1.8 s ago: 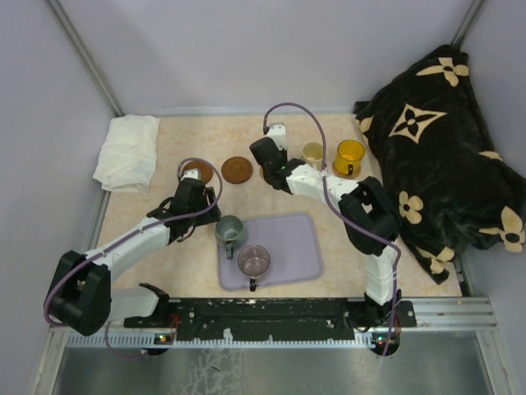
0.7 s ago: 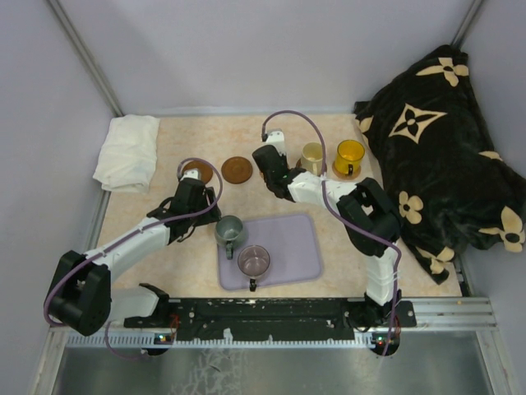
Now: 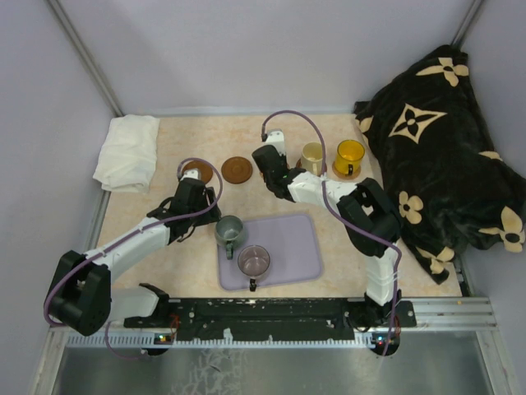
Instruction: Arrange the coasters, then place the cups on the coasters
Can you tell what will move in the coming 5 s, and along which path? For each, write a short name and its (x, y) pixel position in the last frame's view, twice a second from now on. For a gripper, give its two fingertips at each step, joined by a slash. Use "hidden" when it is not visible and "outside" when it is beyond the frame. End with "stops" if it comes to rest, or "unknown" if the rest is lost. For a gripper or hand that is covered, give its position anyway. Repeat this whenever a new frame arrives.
robot's right gripper: (272, 170)/(277, 169) (268, 167)/(280, 166) (282, 159)/(289, 159) (321, 175)/(321, 175) (328, 178)/(328, 178) (324, 178)/(325, 178) (324, 176)/(325, 176) (321, 175)/(321, 175) (319, 175)/(319, 175) (324, 180)/(324, 180) (317, 198)/(319, 198)

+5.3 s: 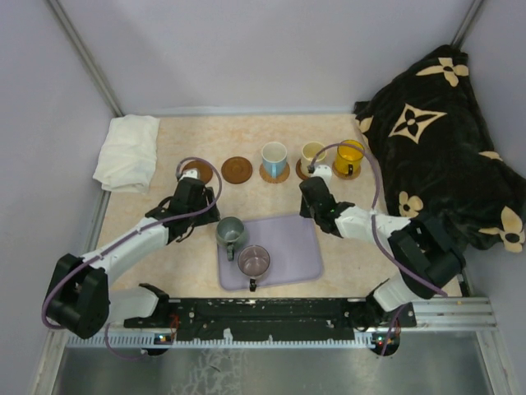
robot's left gripper: (200, 217)/(218, 213) (197, 218)/(215, 214) (199, 236)/(217, 232) (204, 251)/(229, 246) (207, 259)/(233, 255) (209, 254)/(234, 251) (214, 252)/(235, 250) (215, 254)/(238, 253) (216, 255)/(238, 254) (219, 254)/(236, 253) (230, 253)/(234, 253)
robot's right gripper: (303, 205)/(306, 205) (289, 199)/(291, 199) (285, 206)/(287, 206) (285, 207)/(287, 207) (283, 213)/(285, 213) (281, 217)/(283, 217) (282, 217)/(284, 217) stops

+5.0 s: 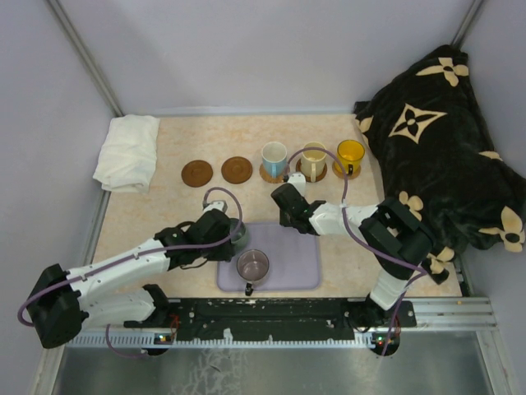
grey-green mug: (235, 235) (236, 232) (240, 223) (236, 204) (234, 178) (237, 165) stops
robot's left gripper: (229, 253)/(234, 253) (229, 249)/(234, 249) (232, 233)/(237, 233) (226, 216)/(231, 216) (220, 184)/(225, 184) (231, 173)/(235, 173) stops
robot's right gripper: (285, 217)/(287, 217) (285, 217)/(288, 217) (285, 216)/(288, 216) (286, 215)/(288, 215) (292, 215)/(295, 214) (303, 197)/(306, 197) (314, 202)/(317, 202) stops

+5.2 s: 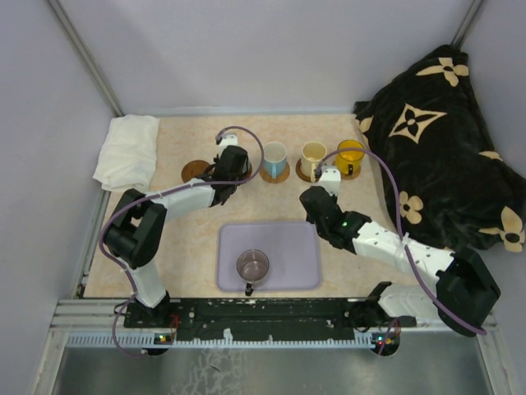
robot's left gripper: (230, 172)/(236, 172) (227, 172)/(237, 171) (221, 171)/(237, 168) (221, 189)/(239, 188) (231, 237)/(250, 240) (237, 273)/(257, 281) (239, 286)/(258, 295) (238, 283)/(255, 289) (239, 283)/(253, 289) (247, 286)/(252, 288) (246, 284)/(250, 286)
robot's right gripper: (313, 205)/(317, 205) (313, 207)/(317, 207) (313, 208)/(317, 208) (311, 207)/(315, 207) (303, 211)/(307, 211) (300, 211)/(304, 211) (296, 212)/(300, 212) (296, 214)/(300, 214) stops

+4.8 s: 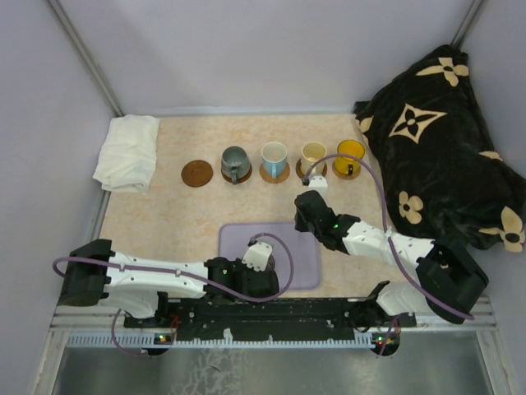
mauve mug with black handle: (259, 267) (249, 256) (229, 228) (202, 192) (195, 182) (192, 174) (191, 167) (189, 165) (188, 161) (190, 161) (192, 164)
robot's left gripper: (248, 286)/(252, 288) (242, 274)/(247, 276) (224, 249)/(229, 249) (201, 212)/(206, 212) (196, 200)/(200, 199) (192, 192)/(196, 191) (191, 182)/(195, 182) (188, 182)/(192, 181) (185, 176)/(189, 175) (190, 175)/(193, 175) (191, 178)/(195, 177)
robot's right gripper: (296, 217)/(300, 217) (296, 219)/(300, 218) (291, 217)/(295, 217) (287, 213)/(290, 213) (288, 216)/(291, 216) (288, 217)/(291, 217) (288, 218)/(291, 218) (288, 219)/(291, 219) (292, 208)/(295, 207) (311, 184)/(316, 184) (322, 189)/(327, 190)

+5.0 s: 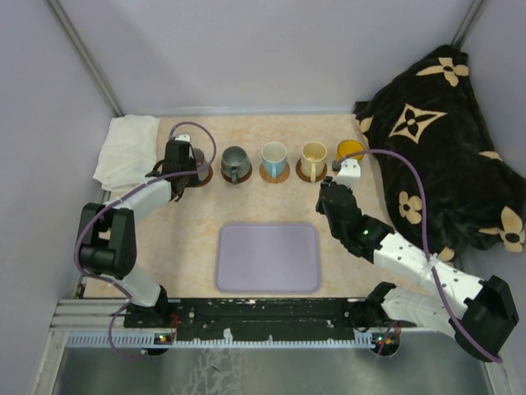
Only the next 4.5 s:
robot's left gripper: (191, 178)/(195, 177) (191, 178)/(195, 178) (191, 178)/(194, 177) (191, 177)/(194, 176) (189, 177)/(196, 176) (188, 180)/(196, 179) (187, 180)/(195, 179) (186, 181)/(194, 179) (175, 166)/(193, 162) (146, 169)/(175, 159)
robot's right gripper: (322, 189)/(327, 189) (322, 190)/(327, 191) (322, 194)/(327, 194) (321, 195)/(326, 195) (320, 195)/(326, 196) (320, 195)/(325, 196) (320, 195)/(325, 196) (320, 195)/(325, 196) (314, 194)/(333, 196) (347, 184)/(378, 195)

